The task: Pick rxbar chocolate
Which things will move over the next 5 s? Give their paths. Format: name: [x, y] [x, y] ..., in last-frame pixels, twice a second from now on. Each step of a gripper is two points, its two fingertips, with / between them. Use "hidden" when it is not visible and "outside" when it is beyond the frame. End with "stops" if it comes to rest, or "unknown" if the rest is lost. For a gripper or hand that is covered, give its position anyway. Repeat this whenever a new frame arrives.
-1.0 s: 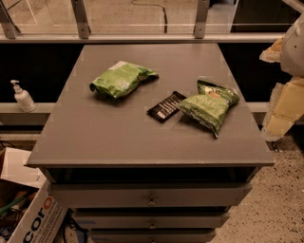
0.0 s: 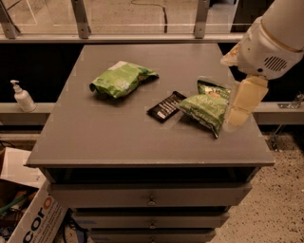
black rxbar chocolate bar: [167, 107] [167, 107] [167, 107] [167, 107] [167, 107] [167, 107] [167, 107] [168, 108] [170, 106] [171, 108] [171, 112]
green jalapeno chip bag: [210, 105] [210, 105] [210, 105] [210, 105] [210, 105] [210, 105] [210, 105] [212, 106] [214, 105] [220, 105] [221, 104]
robot gripper: [228, 129]/[222, 62] [203, 125]/[195, 63] [191, 126]/[181, 64] [189, 123]/[182, 63] [178, 118]/[174, 62] [168, 115]/[166, 64] [162, 117]/[162, 70] [163, 121]/[165, 80] [163, 118]/[165, 94] [170, 102]/[169, 93] [172, 93]/[169, 89]

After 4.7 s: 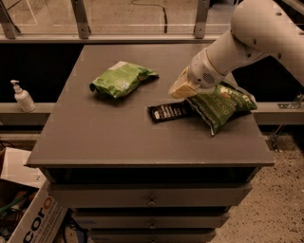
black rxbar chocolate bar: [171, 112] [171, 112] [171, 112] [171, 112] [171, 112] [171, 112] [171, 112] [171, 111] [172, 111] [173, 108] [174, 98]
robot gripper: [173, 95]/[170, 92] [172, 91]/[168, 87] [171, 94]/[167, 90] [171, 104]/[168, 91] [172, 122]/[171, 82] [173, 127]/[171, 82] [171, 125]/[170, 90] [168, 120]/[167, 100] [169, 118]/[168, 101] [169, 114]/[169, 98] [169, 104]/[169, 88]

